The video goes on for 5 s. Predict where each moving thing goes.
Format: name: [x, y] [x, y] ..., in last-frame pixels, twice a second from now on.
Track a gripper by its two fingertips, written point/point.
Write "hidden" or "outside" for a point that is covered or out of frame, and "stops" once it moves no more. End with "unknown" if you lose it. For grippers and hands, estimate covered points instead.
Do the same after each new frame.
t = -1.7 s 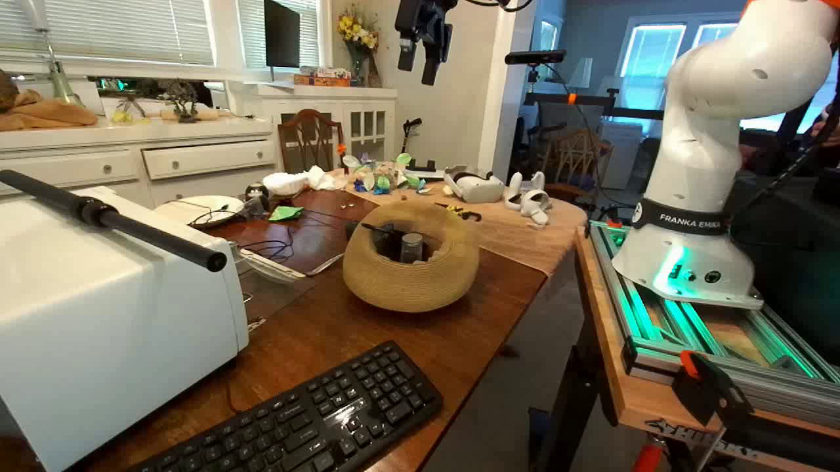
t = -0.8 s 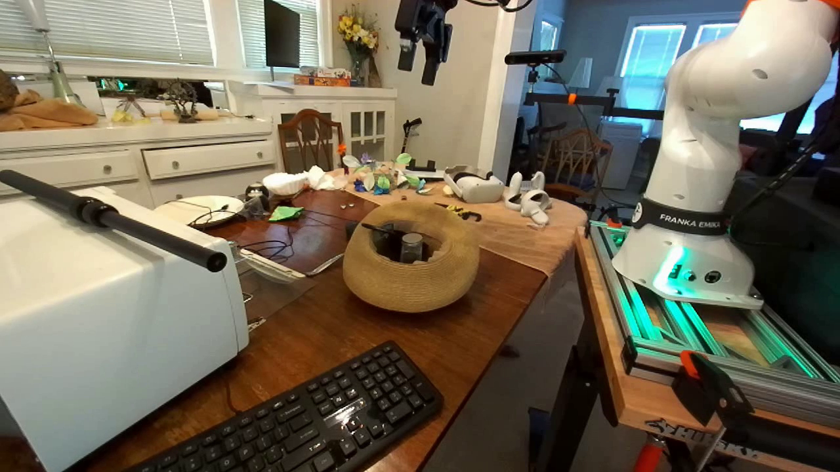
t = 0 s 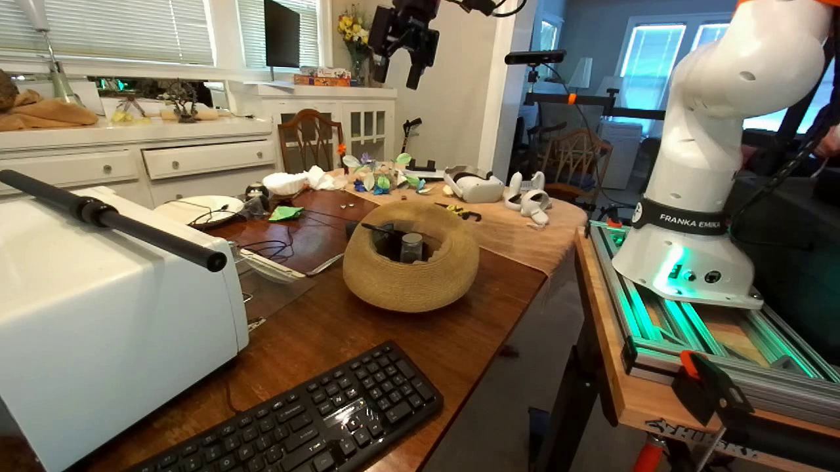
gripper: [410, 89]/[380, 83] [390, 124]/[354, 135] [403, 154]/[369, 180] [407, 173]/[376, 199] [394, 187]/[363, 214] [382, 199]/[351, 225] [381, 205]/[351, 232] [385, 203]/[358, 231] [387, 198]/[359, 227] [396, 198]/[370, 227] [410, 198]/[384, 228]

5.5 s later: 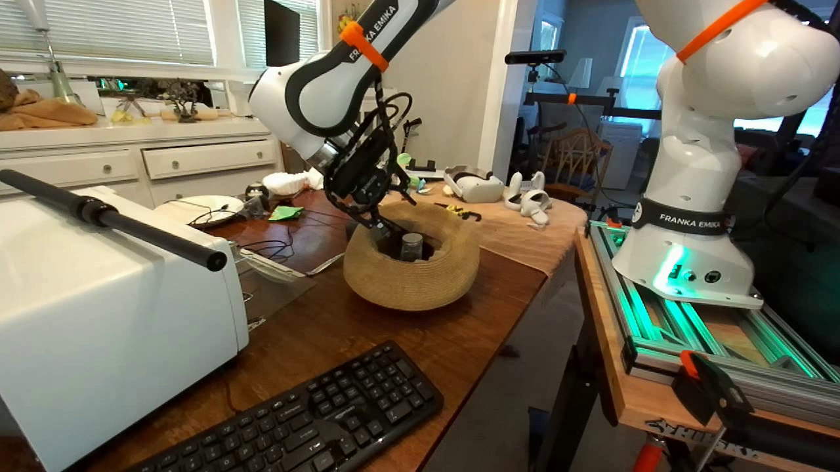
black measuring cup: [399, 240] [413, 240] [413, 235] [401, 214] [384, 181] [368, 148] [387, 133] [394, 127] [377, 124] [357, 129] [344, 134]
gripper: [413, 203]/[393, 228] [407, 214]/[402, 221] [403, 215]/[401, 217] [393, 200]/[391, 202] [366, 166]/[365, 168] [358, 121]/[357, 123] [393, 100]/[392, 102] [400, 105]/[399, 107] [381, 100]/[380, 102] [358, 117]/[357, 120] [354, 118]/[353, 120]

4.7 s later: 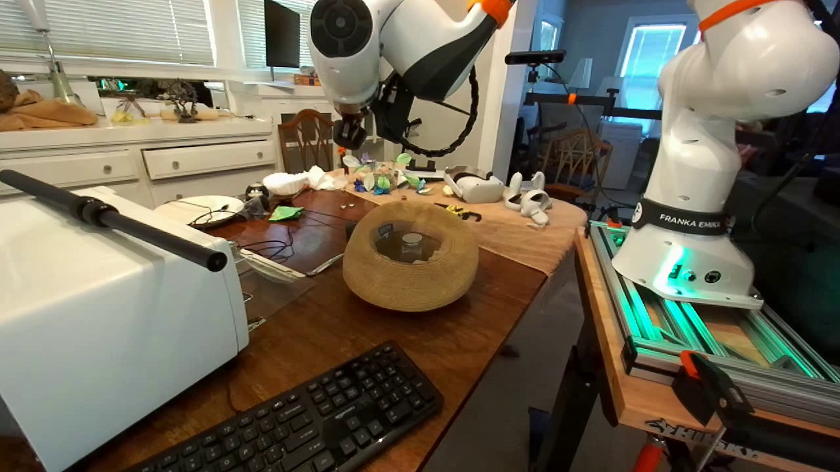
black measuring cup: [348, 132] [340, 135] [288, 175] [245, 203] [217, 216] [204, 223] [196, 231] hidden hidden hidden hidden
gripper: [355, 118]/[354, 121] [349, 119]/[349, 122] [295, 154]/[295, 156] [254, 179]/[255, 182] [227, 193]/[229, 195] [210, 202]/[212, 205] [196, 223]/[199, 226] [179, 224]/[182, 227] [164, 226]/[166, 229] [158, 226]/[164, 232] [151, 212]/[180, 244]

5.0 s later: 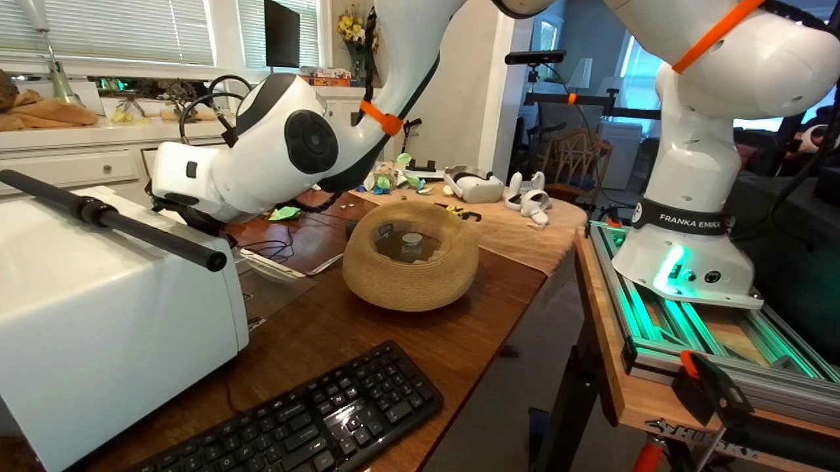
black telescopic pole: [108, 219] [107, 220] [111, 222] [149, 235] [217, 263] [276, 272] [315, 269] stops
gripper: [151, 212]/[180, 244] [145, 206]/[181, 253] [144, 216]/[175, 262] [167, 222]/[187, 260] [200, 189]/[208, 226] [219, 185]/[221, 223] [226, 184]/[215, 221] [232, 191]/[202, 215] [236, 206]/[198, 214] [230, 214]/[191, 220] [232, 231]/[187, 231]

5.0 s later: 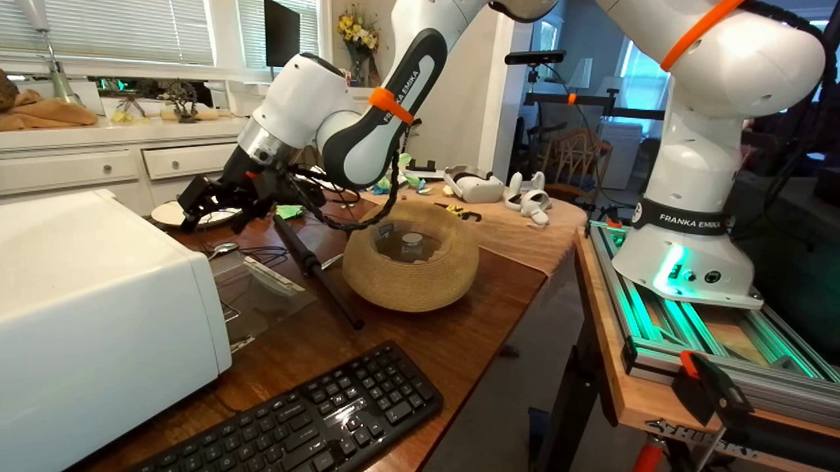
gripper: [232, 231]/[187, 231] [227, 227]/[182, 224] [208, 241]/[159, 238] [199, 256]/[162, 255] [174, 262]/[146, 262] [191, 254]/[141, 255] [160, 238]/[128, 236] [166, 231]/[165, 231] [191, 221]/[191, 220] [178, 194]/[178, 194] [204, 241]/[204, 241]

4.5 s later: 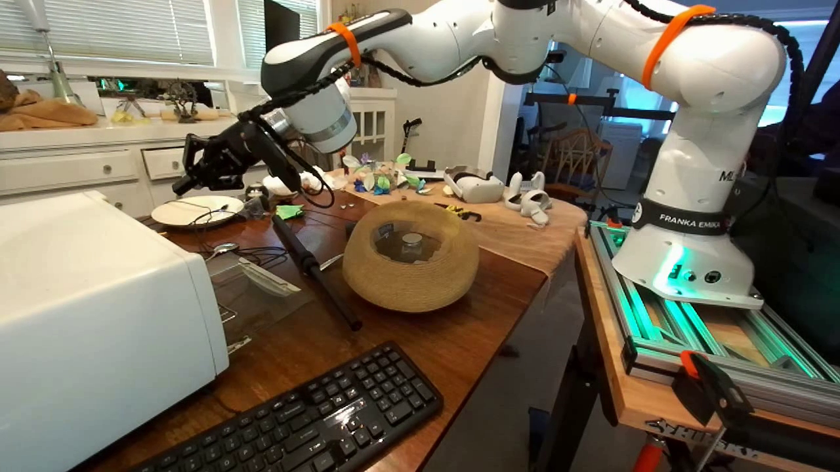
wire oven rack: [181, 300] [181, 300] [181, 300] [181, 300] [181, 300] [181, 300] [181, 300] [181, 300] [186, 299] [195, 296] [205, 294]
gripper: [176, 193]/[176, 193] [204, 240]/[203, 240] [202, 239]/[201, 239] [183, 245]/[183, 245] [177, 253]/[176, 253] [166, 267]/[165, 267] [152, 280]/[152, 279] [141, 279]/[141, 279] [175, 270]/[175, 270] [204, 255]/[203, 255] [220, 263]/[220, 263]

